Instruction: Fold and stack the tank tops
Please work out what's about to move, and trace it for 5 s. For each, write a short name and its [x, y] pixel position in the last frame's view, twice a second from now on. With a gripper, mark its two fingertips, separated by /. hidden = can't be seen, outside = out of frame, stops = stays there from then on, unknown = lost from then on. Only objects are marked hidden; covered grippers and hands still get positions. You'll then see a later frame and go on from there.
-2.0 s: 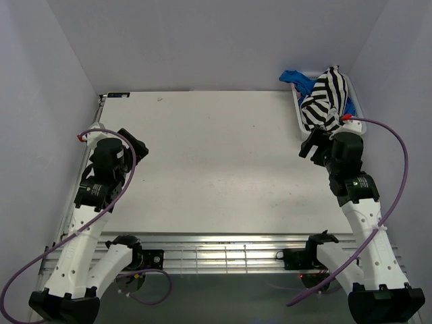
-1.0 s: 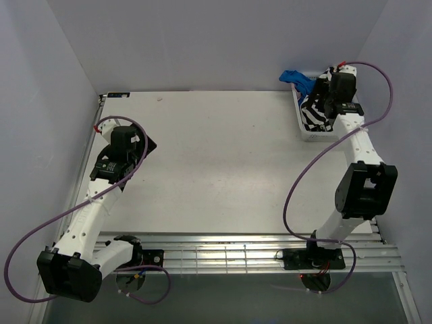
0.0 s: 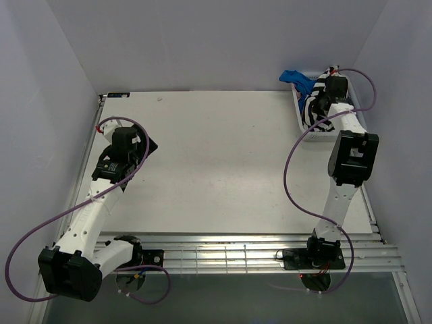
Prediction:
black-and-white striped tank top: [324, 102] [317, 98] [217, 97] [211, 164] [213, 166] [213, 166] [213, 166] [213, 166] [208, 164] [204, 118] [206, 131]
robot's left gripper: [133, 156]/[151, 142] [134, 156]/[152, 142] [134, 155]/[152, 141] [134, 162]/[151, 147] [149, 180]/[165, 166] [157, 184]/[173, 171] [170, 172]/[173, 170] [172, 171]/[172, 171] [166, 166]/[166, 166] [138, 123]/[138, 123] [94, 109]/[94, 109]
robot's right gripper: [316, 111]/[318, 111] [311, 78]/[311, 78] [243, 48]/[243, 48] [255, 130]/[274, 131] [253, 139]/[272, 135] [214, 114]/[229, 103] [210, 129]/[223, 117] [213, 131]/[226, 121] [225, 120]/[225, 120] [280, 65]/[280, 65] [343, 68]/[343, 68]

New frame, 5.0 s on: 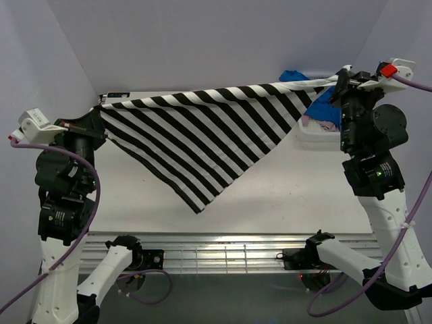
black-and-white striped tank top: [206, 133] [206, 156] [206, 160] [206, 159] [206, 159] [206, 159] [205, 159] [201, 158] stops
robot's left gripper: [96, 108]/[96, 108] [140, 138]/[156, 126] [151, 143]/[168, 130] [180, 211]/[198, 199] [178, 215]/[197, 204] [184, 211]/[195, 205] [190, 207]/[190, 207] [166, 199]/[166, 199] stops
robot's right gripper: [343, 69]/[344, 69] [274, 117]/[285, 118] [267, 124]/[287, 125] [270, 142]/[290, 144] [272, 143]/[292, 145] [273, 144]/[293, 146] [275, 146]/[295, 148] [270, 153]/[290, 153] [250, 168]/[269, 165] [249, 177]/[267, 176] [255, 176]/[255, 176]

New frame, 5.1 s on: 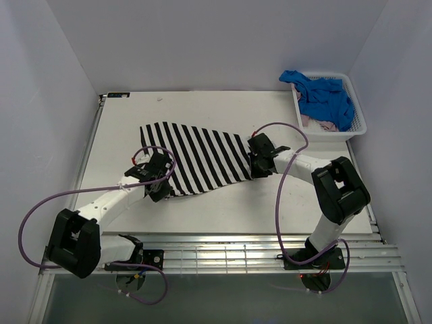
black-and-white striped tank top: [198, 158] [202, 146] [213, 132] [213, 126] [214, 81] [211, 135] [215, 148] [215, 146] stops
robot's left gripper: [165, 195]/[165, 195] [162, 152]/[162, 152] [136, 101]/[136, 101] [158, 75]/[158, 75] [145, 60]/[145, 60] [139, 170]/[157, 157] [145, 151]/[162, 138] [164, 166]/[179, 155] [163, 155]/[179, 145] [157, 157]/[173, 146] [145, 174]/[161, 160]
robot's right gripper: [254, 176]/[255, 176] [251, 141]/[251, 141] [282, 95]/[283, 94] [276, 75]/[276, 75] [274, 66]/[275, 66] [242, 167]/[255, 159] [249, 151]/[267, 146] [251, 157]/[269, 155] [248, 165]/[265, 163] [244, 172]/[261, 168] [239, 171]/[257, 163]

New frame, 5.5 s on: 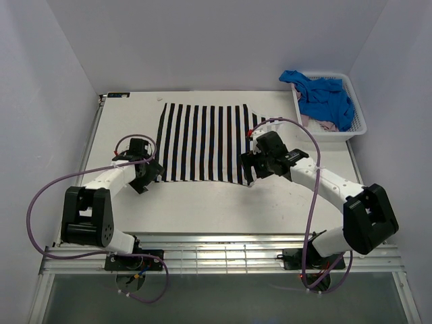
robot's left gripper: [147, 189]/[160, 175] [146, 188]/[156, 177] [152, 180]/[157, 175] [159, 176]/[159, 176] [155, 183]/[155, 183] [155, 184]/[155, 184] [154, 180]/[154, 180] [155, 175]/[155, 175] [154, 163]/[154, 163] [152, 157]/[152, 157] [151, 151]/[151, 151]
robot's right gripper: [245, 177]/[263, 169] [244, 177]/[263, 170] [246, 176]/[265, 169] [249, 178]/[268, 171] [241, 192]/[258, 180] [242, 194]/[256, 184] [247, 187]/[248, 187] [248, 183]/[248, 183] [249, 173]/[249, 173] [245, 161]/[246, 161] [245, 151]/[245, 151]

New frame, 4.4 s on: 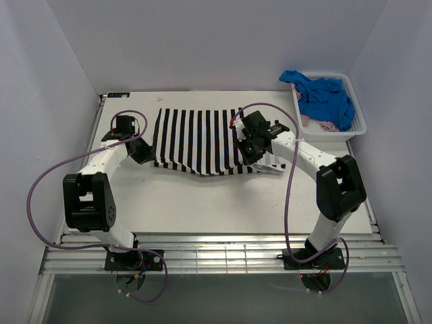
black-and-white striped tank top: [213, 142] [214, 139] [214, 138] [214, 137] [214, 136] [214, 136] [215, 140] [214, 150] [214, 160] stops
robot's left gripper: [154, 158]/[154, 158] [151, 152]/[151, 152] [152, 147]/[152, 147] [154, 148]/[154, 148] [147, 148]/[158, 133] [159, 143]/[172, 128] [164, 155]/[176, 141] [156, 184]/[170, 169] [149, 163]/[163, 148] [142, 135]/[157, 122] [146, 135]/[161, 125]
robot's right gripper: [245, 163]/[246, 163] [245, 153]/[246, 153] [246, 146]/[246, 146] [246, 144]/[246, 144] [238, 141]/[253, 134] [237, 156]/[253, 151] [236, 162]/[251, 158] [240, 185]/[256, 182] [235, 160]/[252, 156] [232, 124]/[248, 122] [235, 124]/[252, 121]

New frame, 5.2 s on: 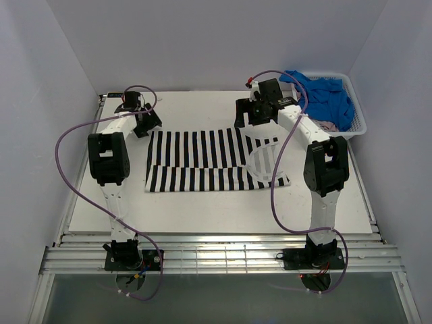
robot's left gripper: [148, 134]/[161, 126] [154, 133]/[157, 131] [155, 132]/[155, 132] [156, 132]/[156, 132] [155, 132]/[155, 132] [155, 132]/[155, 132] [156, 134]/[156, 134] [153, 132]/[153, 132] [155, 136]/[155, 136] [156, 145]/[156, 145] [156, 145]/[156, 145]
robot's right gripper: [235, 125]/[252, 123] [236, 128]/[253, 125] [234, 125]/[250, 122] [228, 125]/[244, 121] [234, 126]/[242, 125] [238, 125]/[238, 125] [239, 125]/[239, 125] [242, 130]/[242, 130] [245, 138]/[246, 138] [245, 147]/[245, 147] [246, 153]/[246, 153]

